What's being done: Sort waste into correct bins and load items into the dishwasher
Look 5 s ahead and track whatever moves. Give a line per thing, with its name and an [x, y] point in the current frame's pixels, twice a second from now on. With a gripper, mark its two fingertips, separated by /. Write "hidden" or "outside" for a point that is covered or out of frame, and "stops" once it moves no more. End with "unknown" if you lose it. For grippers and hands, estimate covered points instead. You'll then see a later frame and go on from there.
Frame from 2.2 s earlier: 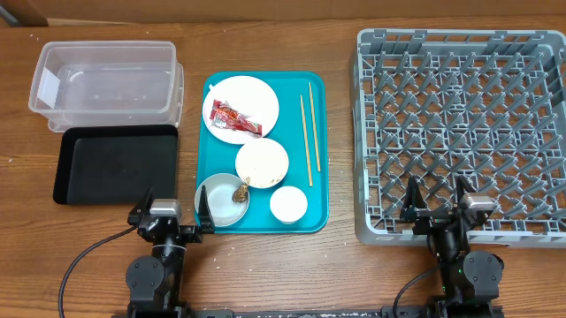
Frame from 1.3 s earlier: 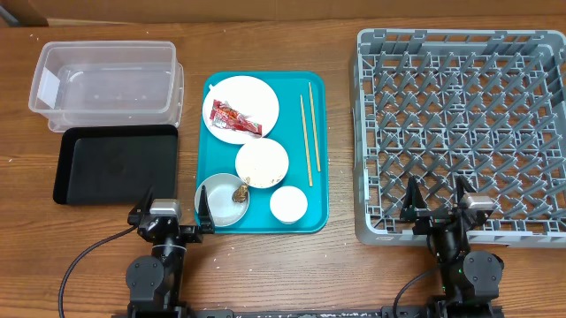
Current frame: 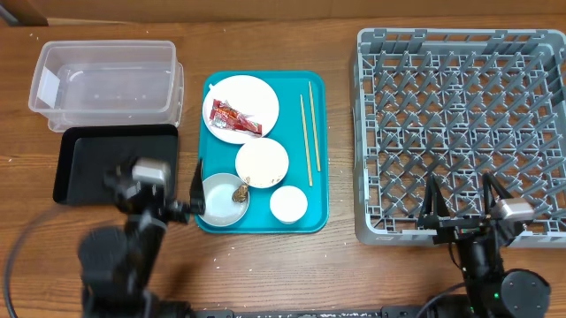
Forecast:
red snack wrapper: [234, 119] [234, 119] [234, 119] [236, 121] [239, 104] [189, 97] [136, 99] [129, 103] stops
crumpled white napkin: [235, 102] [235, 102] hidden [235, 103] [244, 86] [197, 82] [146, 86] [141, 88] stops
robot's left gripper: [143, 149]/[199, 160] [201, 72]/[250, 88] [232, 90]/[270, 93] [220, 124]/[252, 117] [233, 110]/[233, 110] [131, 63]/[131, 63] [112, 92]/[145, 65] [156, 66]/[198, 48] [227, 149]/[268, 153] [263, 173]/[295, 184] [273, 197]/[276, 198]
robot's right gripper: [430, 176]/[483, 173] [419, 135]/[471, 136] [405, 140]/[452, 141] [401, 145]/[447, 147] [398, 148]/[443, 151] [398, 148]/[443, 150] [398, 150]/[443, 153] [397, 154]/[443, 158] stops

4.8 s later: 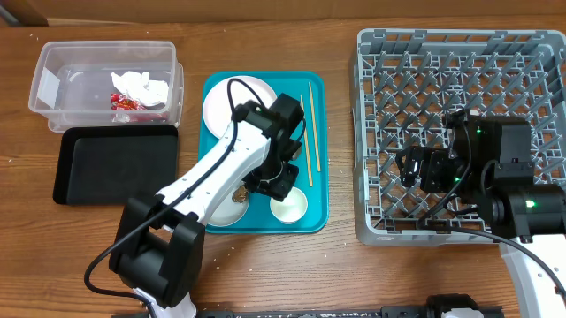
white cup: [288, 204] [305, 194] [320, 128] [326, 133] [327, 134] [343, 135] [378, 142] [398, 164] [417, 187] stops
robot's left gripper: [266, 193]/[282, 199] [286, 196]/[286, 196] [307, 131]/[307, 131] [315, 136]/[315, 136] [317, 139]/[317, 138] [313, 147]/[316, 144] [279, 145]/[294, 147] [251, 141]/[270, 144] [247, 141]/[268, 144] [231, 128]/[258, 131] [195, 165]/[227, 164]
robot's right gripper: [397, 158]/[442, 161] [384, 156]/[425, 157] [352, 151]/[360, 130] [348, 157]/[346, 129] [339, 152]/[339, 132] [340, 139]/[347, 130] [401, 147]/[422, 156] [431, 171]/[458, 184] [409, 171]/[446, 183] [400, 139]/[446, 154] [376, 131]/[421, 143]

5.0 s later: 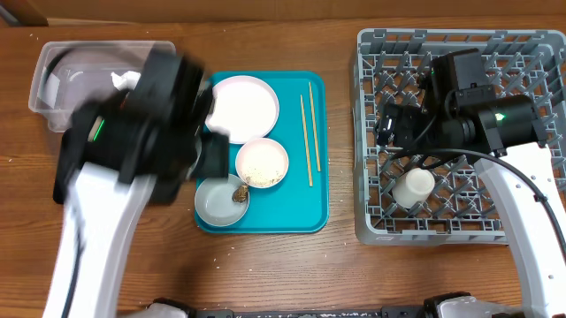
grey bowl: [221, 200] [221, 200] [221, 200] [220, 205] [218, 189] [189, 164] [161, 138] [164, 133] [187, 153] [212, 196] [219, 206]
brown food scrap: [240, 193] hidden hidden hidden hidden hidden [141, 166] [138, 160] [132, 163] [137, 155] [135, 158]
robot's left gripper: [195, 165]/[227, 164] [236, 205]/[261, 210] [238, 210]/[257, 214] [244, 215]/[245, 216] [246, 199]/[246, 199] [191, 139]/[191, 139] [151, 126]/[151, 126] [149, 121]/[149, 121] [202, 151]/[202, 151] [239, 198]/[239, 198] [232, 201]/[247, 202]

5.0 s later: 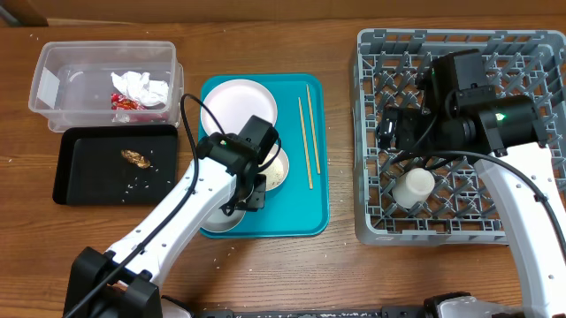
pink bowl: [261, 166] [261, 166] [261, 166] [255, 160] [221, 139] [168, 148] [143, 141] [132, 138] [142, 143] [193, 149] [261, 169]
white rice: [260, 172] [260, 172] hidden hidden [218, 145] [161, 160] [141, 173] [129, 178] [125, 176] stops
robot's left gripper: [232, 201]/[247, 202] [277, 167]/[292, 174] [282, 172]/[289, 174] [282, 175]/[282, 175] [241, 139]/[241, 139] [188, 143]/[188, 143] [145, 134]/[145, 134] [121, 123]/[121, 123] [123, 126]/[123, 126] [231, 132]/[231, 132] [289, 180]/[289, 180]

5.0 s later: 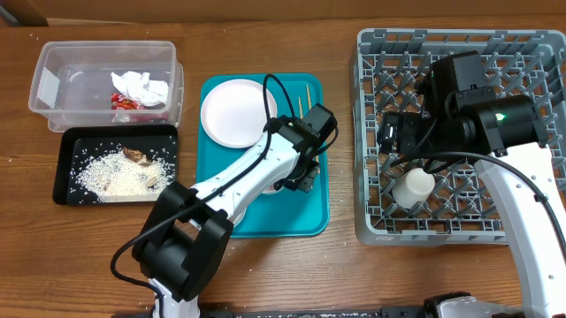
pink bowl: [265, 170] [265, 171] [265, 171] [265, 171] [264, 171] [296, 137] [367, 63] [417, 36] [417, 44] [404, 52] [383, 71]
robot's left gripper: [287, 179]/[289, 180] [267, 136]/[285, 139] [182, 92]/[206, 87] [143, 100]/[166, 90] [134, 104]/[177, 86] stops
robot's right gripper: [380, 139]/[427, 146] [379, 138]/[427, 145] [314, 88]/[350, 92] [279, 129]/[306, 131] [282, 169]/[299, 168] [293, 170]/[293, 170] [390, 88]/[390, 88] [444, 45]/[445, 45] [428, 55]/[428, 55] [414, 60]/[415, 60] [376, 74]/[413, 63]

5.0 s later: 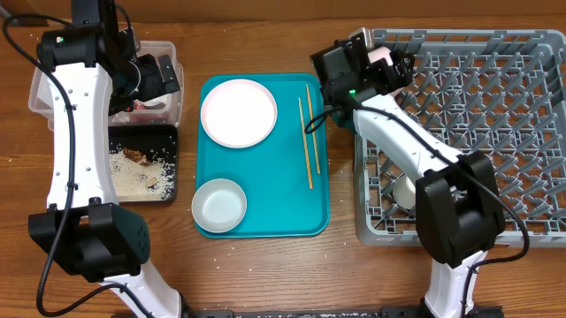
grey bowl: [219, 206] [219, 206] [219, 206] [221, 205] [246, 191] [317, 153] [424, 104] [422, 116] [411, 118] [396, 133] [389, 140]
pink bowl: [383, 71] hidden [379, 82] [379, 82] [379, 82] [379, 82] [379, 82] [379, 82] [379, 82] [379, 82] hidden
robot's right gripper: [378, 74]/[413, 62] [317, 95]/[360, 90] [245, 190]/[269, 188] [247, 200]/[264, 200] [256, 205]/[258, 205] [355, 138]/[356, 138] [451, 109]/[451, 109] [438, 114]/[439, 114] [425, 117]/[426, 117] [379, 148]/[406, 133] [355, 102]/[405, 100]

